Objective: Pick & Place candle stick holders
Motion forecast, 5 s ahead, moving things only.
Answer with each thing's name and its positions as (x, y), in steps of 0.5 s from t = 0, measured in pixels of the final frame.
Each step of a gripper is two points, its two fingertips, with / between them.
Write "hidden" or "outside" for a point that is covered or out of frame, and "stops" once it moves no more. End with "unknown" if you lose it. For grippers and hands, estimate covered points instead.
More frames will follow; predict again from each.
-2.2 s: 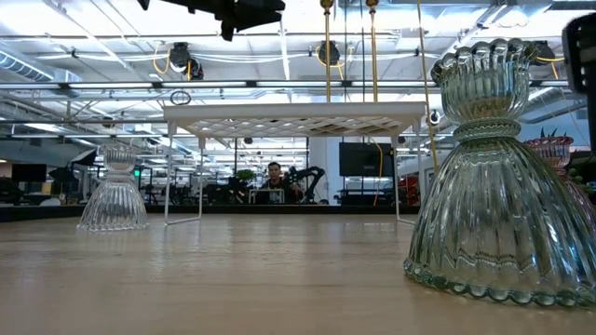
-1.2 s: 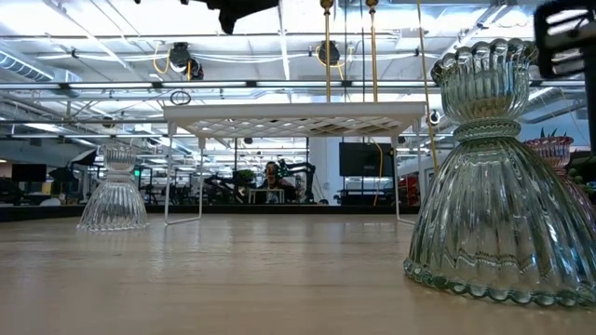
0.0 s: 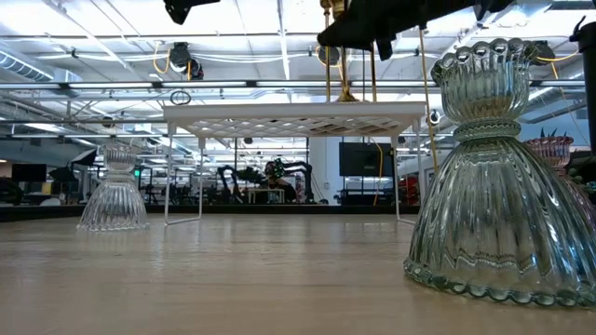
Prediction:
robot's left gripper: outside outside outside outside outside outside outside (185, 26)/(173, 13) (141, 37)/(120, 26) (132, 109)/(119, 101) (124, 146)/(114, 141)
robot's right gripper: (321, 37)/(322, 37) (325, 48)/(326, 49) (325, 49)/(328, 54) (327, 53)/(331, 59) (339, 61)/(343, 67) (348, 71)/(352, 77) (369, 90)/(372, 95) (402, 74)/(401, 81) (408, 46)/(401, 64) stops

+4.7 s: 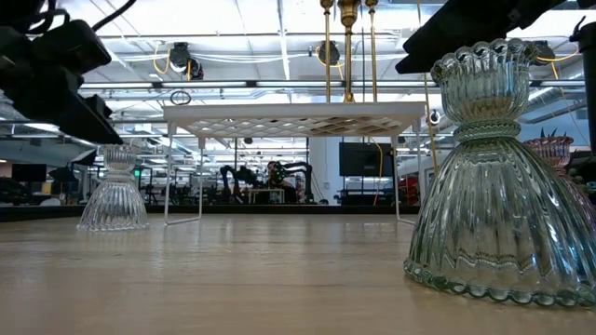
clear glass candle holder: (116, 189) (119, 189) (119, 189) (119, 189) (121, 186) (124, 180) (134, 167) (173, 126) (213, 85) (226, 83) (224, 97)
robot's left gripper: (123, 143)/(112, 137) (134, 124)/(124, 117) (122, 128)/(111, 121) (119, 139)/(104, 131) (128, 173)/(114, 172) (141, 181)/(132, 184) (157, 158)/(152, 154) (203, 70)/(199, 56) (240, 38)/(244, 29) (233, 89)/(240, 85) (229, 101)/(237, 98)

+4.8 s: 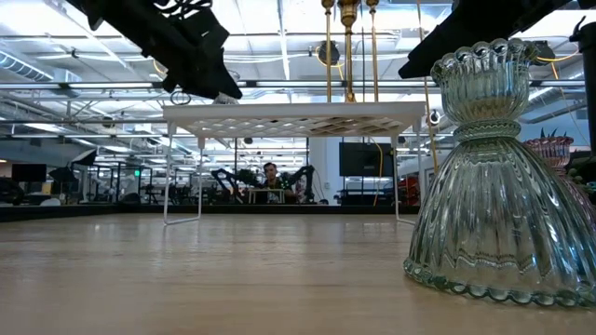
green glass candle holder: (498, 177) (498, 177) (498, 177) (498, 177) (498, 177) (499, 177) (481, 179) (352, 117) (286, 48) (262, 40) (271, 70)
robot's left gripper: (231, 101)/(239, 98) (227, 103)/(238, 99) (219, 99)/(229, 95) (212, 93)/(223, 89) (201, 74)/(210, 67) (192, 52)/(200, 41) stops
robot's right gripper: (412, 57)/(404, 70) (420, 49)/(409, 66) (433, 33)/(407, 59) (474, 48)/(416, 90) outside/(477, 63) (565, 81)/(462, 129) (494, 84)/(408, 129) (364, 42)/(336, 75) outside outside/(259, 7) (256, 40)/(268, 45)

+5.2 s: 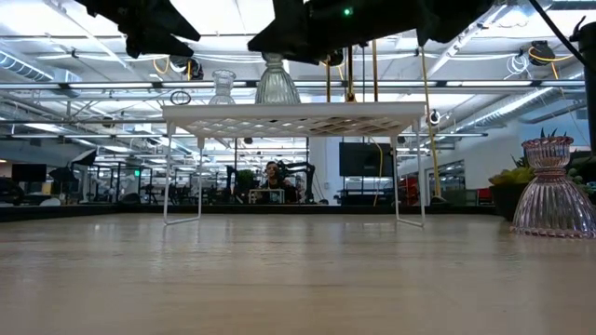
green glass candle holder: (276, 82) (276, 83) (275, 85) (273, 87) (273, 87) (273, 87) (273, 87) (273, 87) (272, 87) (268, 89) (263, 92)
robot's left gripper: (194, 53)/(199, 40) (194, 53)/(199, 40) (194, 53)/(199, 40) (194, 53)/(199, 41) (199, 38)/(199, 24) (231, 24)/(229, 8) (231, 26)/(229, 10) (229, 31)/(226, 19) (267, 23)/(272, 18) (278, 49)/(290, 55) (250, 50)/(263, 63)
robot's right gripper: (258, 49)/(270, 54) (258, 53)/(272, 58) (261, 57)/(280, 61) (260, 47)/(279, 51) (258, 20)/(277, 24) (259, 31)/(277, 32) (243, 14)/(256, 24) outside outside outside outside

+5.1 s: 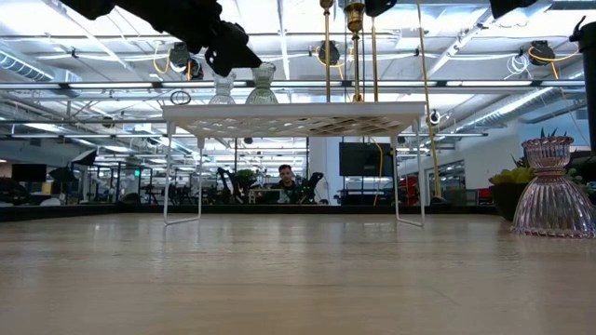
pink glass candle holder: (553, 189) (553, 189) (553, 189) (553, 189) (552, 189) (543, 188) (530, 184) (492, 135) (405, 87) (296, 57) (289, 74)
robot's left gripper: (246, 49)/(260, 62) (256, 65)/(268, 78) (254, 69)/(266, 82) (249, 36)/(263, 47) (245, 26)/(261, 35) (242, 19)/(259, 29) (240, 21)/(256, 31) (238, 18)/(254, 29) (193, 2)/(211, 12) outside/(205, 7) outside/(205, 7)
robot's right gripper: outside outside outside/(437, 33) (568, 34)/(515, 75) (565, 137)/(534, 151) (534, 179)/(510, 187) (505, 167)/(490, 176) (486, 124)/(473, 135) outside/(347, 11) (268, 26)/(277, 30) (274, 57)/(285, 57)

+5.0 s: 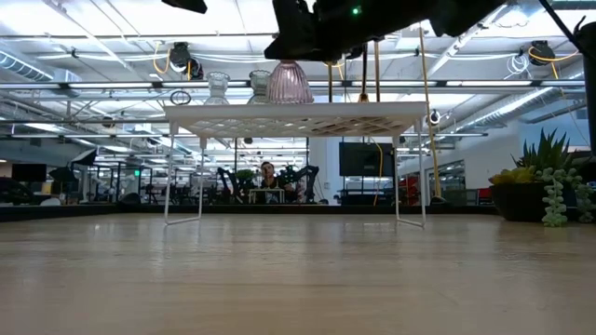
pink glass candle holder: (289, 74) (292, 85) stops
robot's left gripper: outside/(205, 7) outside/(205, 7) outside/(205, 7) outside/(205, 7) outside/(204, 5) outside outside outside outside outside (127, 10)/outside
robot's right gripper: (274, 57)/(285, 57) (277, 74)/(288, 73) (274, 76)/(290, 74) (276, 50)/(296, 49) (275, 10)/(291, 13) outside outside outside outside outside (512, 1)/(475, 23)

